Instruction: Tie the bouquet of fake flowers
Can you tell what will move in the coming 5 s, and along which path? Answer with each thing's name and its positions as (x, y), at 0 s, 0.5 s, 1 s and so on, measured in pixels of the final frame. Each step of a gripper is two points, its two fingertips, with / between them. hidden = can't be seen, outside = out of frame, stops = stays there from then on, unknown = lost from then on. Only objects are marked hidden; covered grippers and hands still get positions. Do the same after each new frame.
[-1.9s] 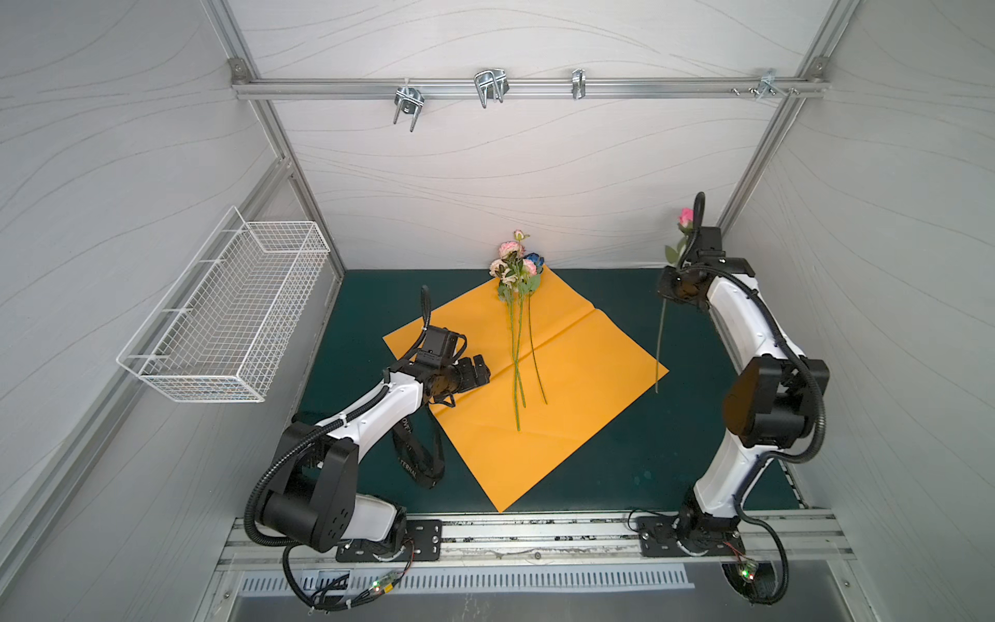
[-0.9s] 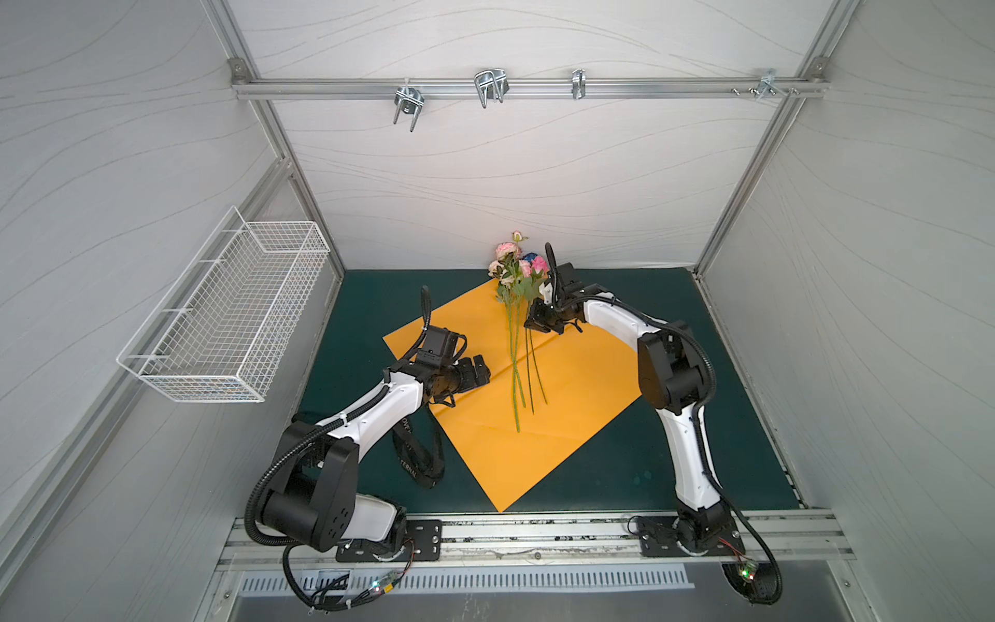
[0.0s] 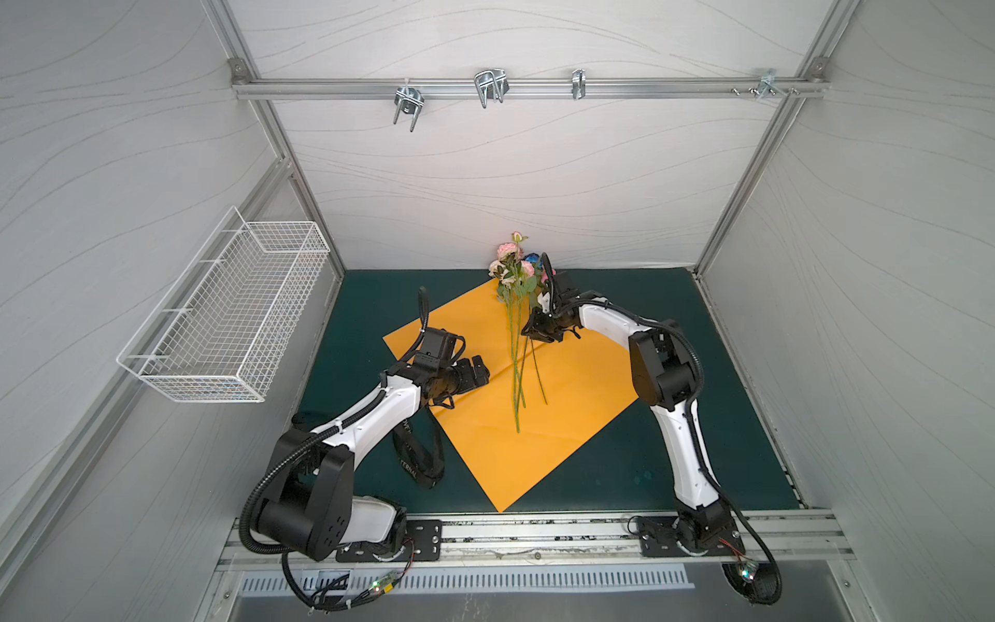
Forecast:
robot's left gripper: (457, 385)/(489, 374) (452, 407)/(481, 393) (444, 439)/(473, 423) (428, 435)/(462, 418) (422, 433)/(456, 415) (423, 434)/(457, 416) (424, 432)/(458, 415) (423, 427)/(457, 410) (423, 426)/(457, 410) (423, 425)/(457, 409) (411, 430)/(446, 412)
robot's right gripper: (522, 332)/(530, 335) (528, 338)/(539, 342) (518, 428)/(535, 413) (498, 514)/(507, 488) (499, 519)/(506, 493) (503, 490)/(507, 480) (499, 510)/(505, 490) (496, 519)/(504, 493) (497, 504)/(503, 487) (497, 503)/(504, 482) (492, 514)/(501, 489)

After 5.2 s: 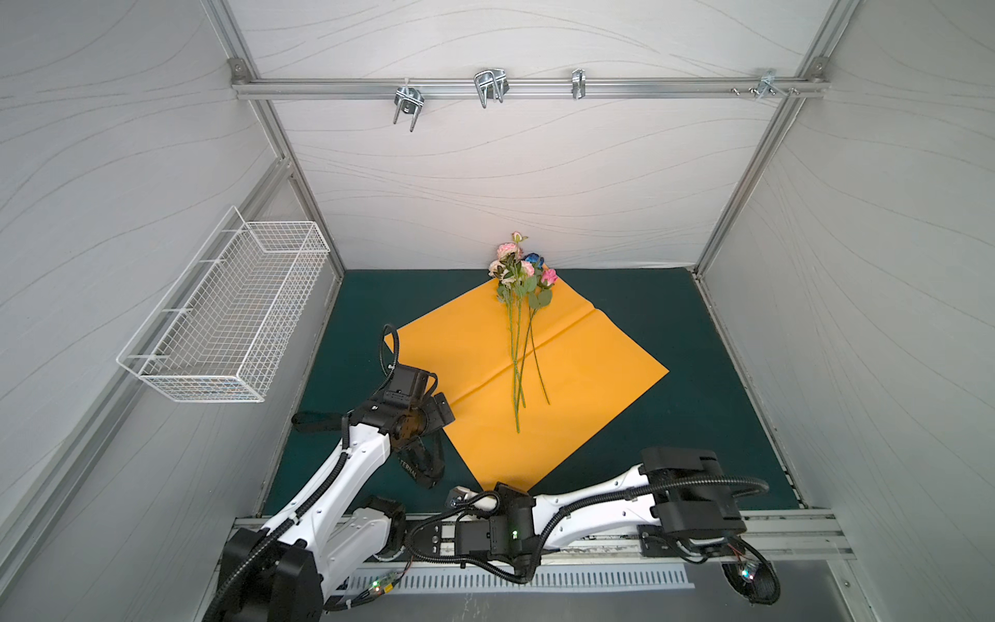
orange wrapping paper: (521, 381) (521, 381) (521, 381) (521, 379) (522, 373) (522, 367) (523, 363) stops
robot's left gripper: (413, 430)/(447, 412) (415, 430)/(449, 412) (416, 427)/(450, 409) (417, 424)/(451, 406) (416, 408)/(449, 391) (429, 401)/(460, 386) (444, 394)/(472, 380) (451, 390)/(479, 378) (476, 395)/(500, 386) (500, 395)/(518, 387) (500, 402)/(515, 395)
robot's right gripper: (491, 514)/(500, 488) (497, 507)/(505, 486) (500, 498)/(506, 484) (505, 490)/(505, 489) (516, 436)/(516, 436) (513, 391)/(513, 390) (516, 368)/(516, 368) (524, 361)/(524, 361) (527, 365)/(527, 365) (539, 375)/(540, 375) (531, 375)/(536, 370)

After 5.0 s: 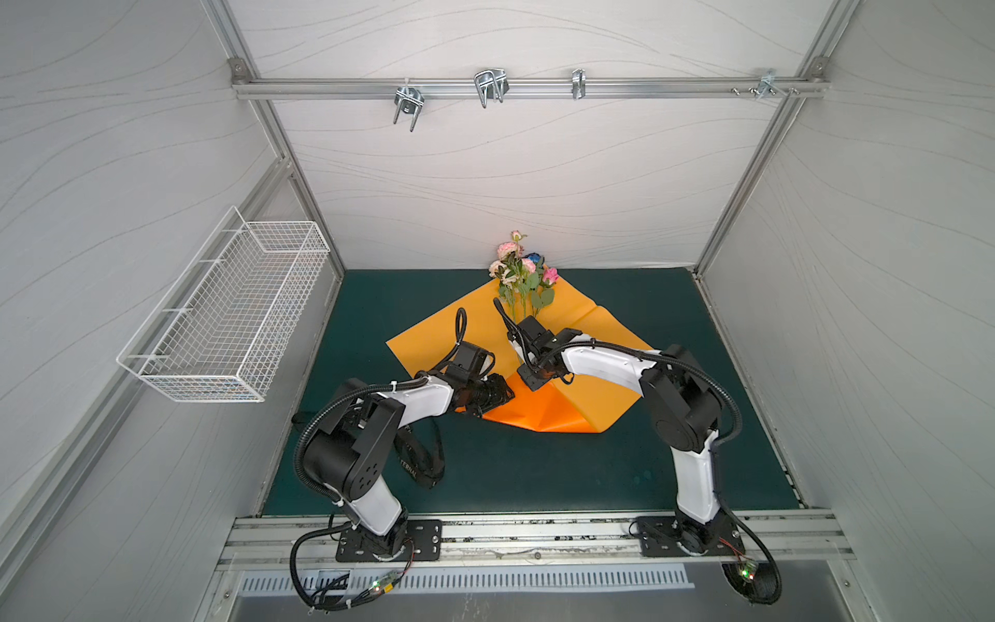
pink rose: (541, 314) (541, 314) (541, 314) (541, 314) (541, 314) (541, 314) (541, 314) (553, 319) (568, 323) stops
orange wrapping paper: (527, 359) (527, 359) (527, 359) (527, 359) (527, 359) (527, 359) (527, 358) (539, 361) (558, 366) stops
pale pink flower stems: (515, 299) (515, 299) (515, 299) (515, 299) (515, 299) (515, 299) (515, 299) (526, 302) (542, 307) stops
blue rose: (533, 302) (533, 302) (533, 302) (533, 302) (533, 302) (533, 302) (533, 302) (547, 305) (562, 309) stops
robot's left gripper: (500, 402)/(515, 395) (496, 405)/(512, 398) (496, 406)/(510, 400) (496, 408)/(509, 402) (496, 408)/(509, 402) (496, 408)/(509, 403) (498, 408)/(511, 402) (509, 411)/(521, 407) (519, 418)/(530, 414) stops
robot's right gripper: (531, 375)/(537, 371) (553, 367)/(566, 361) (611, 399)/(632, 407) (582, 437)/(606, 454) (581, 400)/(602, 418) (606, 372)/(622, 386) (629, 377)/(629, 378) (644, 387)/(644, 388) (662, 392)/(665, 396) (665, 371)/(683, 386) (563, 418)/(572, 417)

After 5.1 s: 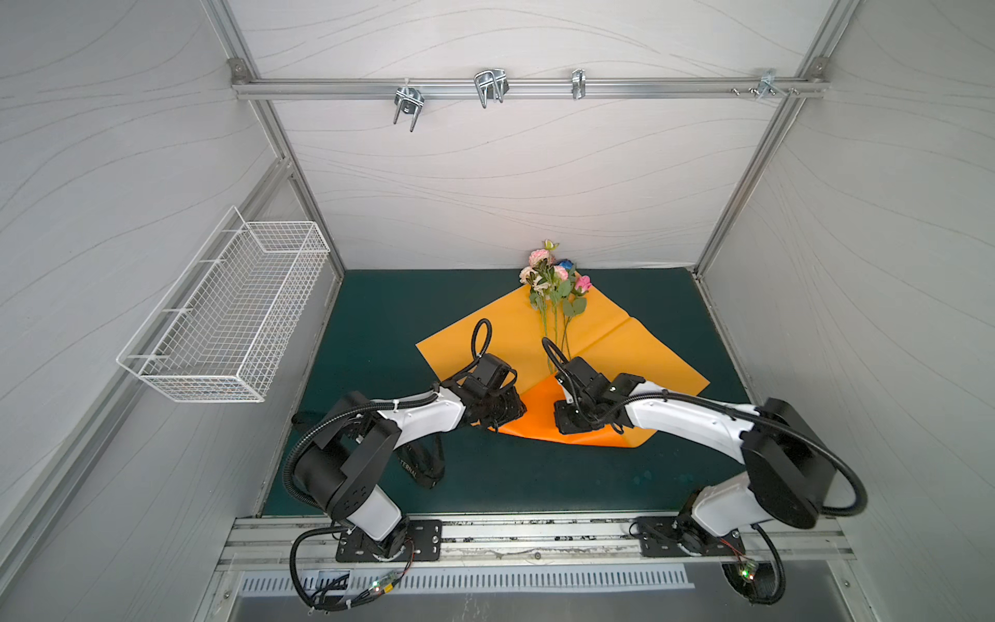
orange wrapping paper: (561, 367) (561, 367) (561, 367) (561, 367) (561, 367) (576, 366) (592, 367) stops
robot's left gripper: (516, 413)/(527, 409) (455, 397)/(478, 381) (465, 427)/(486, 410) (472, 409)/(490, 395) (462, 392)/(476, 384) (491, 363)/(491, 363) (530, 352)/(530, 352) (553, 350)/(553, 350) (568, 359)/(568, 359) (575, 362)/(575, 362) (568, 369)/(583, 366)
robot's right gripper: (557, 421)/(564, 420) (547, 418)/(551, 418) (545, 418)/(549, 417) (545, 416)/(549, 416) (544, 411)/(547, 411) (546, 403)/(550, 403) (550, 396)/(554, 396) (566, 379)/(570, 380) (570, 387)/(582, 387) (560, 400)/(574, 400) (569, 403)/(569, 403)

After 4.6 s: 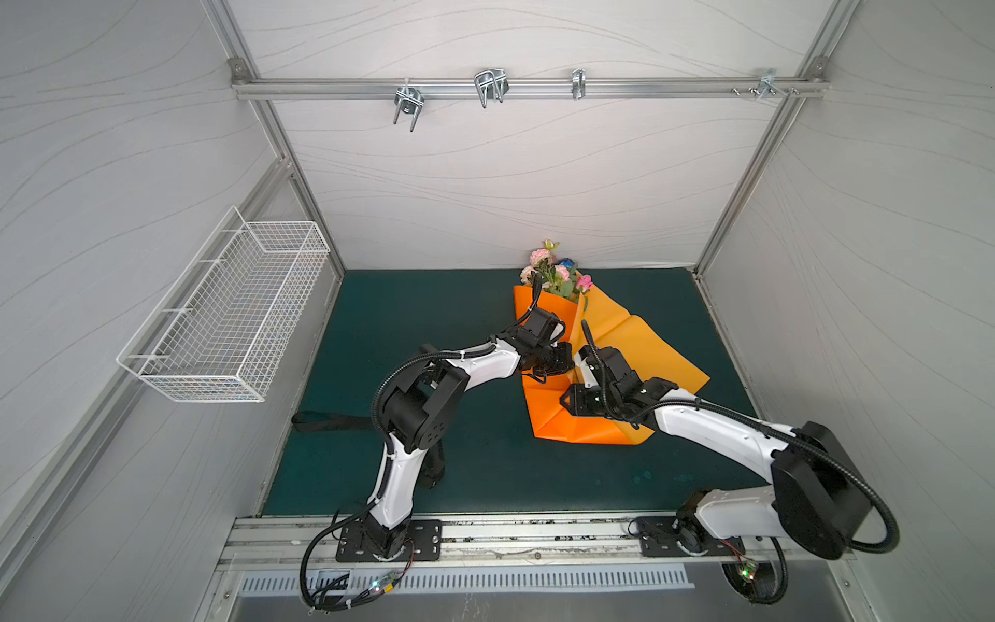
orange wrapping paper: (599, 367) (600, 367) (599, 367) (598, 367) (597, 366) (597, 365) (597, 364) (592, 363) (580, 358) (569, 355) (560, 355)
robot's left gripper: (575, 365)/(576, 365) (560, 370)/(578, 366) (544, 380)/(554, 378) (542, 393)/(553, 391) (542, 386)/(556, 384) (545, 399)/(557, 397) (556, 402)/(567, 400) (563, 402)/(571, 401) stops
robot's right gripper: (561, 399)/(572, 399) (569, 403)/(570, 403) (569, 406)/(574, 407) (583, 404)/(598, 408) (606, 437)/(624, 445) (596, 423)/(619, 442) (614, 398)/(637, 417) (638, 390)/(654, 407) (636, 380)/(636, 380) (591, 366)/(592, 366) (573, 367)/(574, 367)

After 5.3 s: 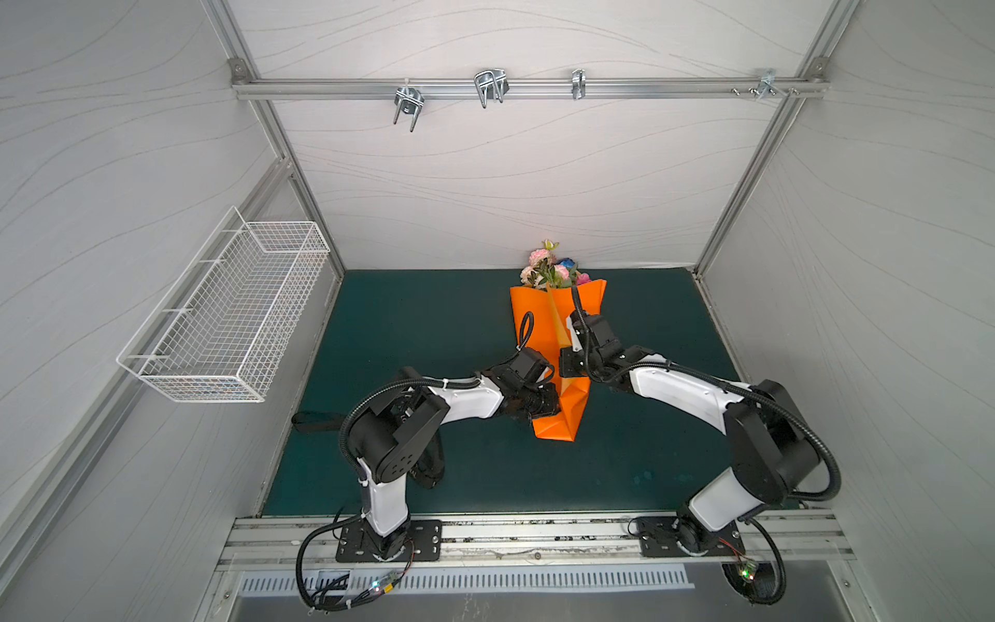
robot's left gripper: (557, 408)/(565, 407) (521, 397)/(532, 394) (490, 360)/(504, 352) (497, 326)/(517, 314) (521, 330)/(533, 321) (535, 335)/(548, 327) (532, 337)/(545, 328) (540, 340)/(546, 336) (540, 341)/(545, 337) (534, 343)/(549, 333) (532, 344)/(550, 333)
robot's right gripper: (561, 358)/(563, 358) (550, 357)/(552, 357) (532, 358)/(547, 355) (524, 359)/(544, 355) (525, 363)/(544, 359) (537, 365)/(554, 365) (536, 365)/(553, 365) (534, 363)/(551, 363) (566, 332)/(586, 333) (593, 361)/(612, 366) (588, 356)/(606, 361)

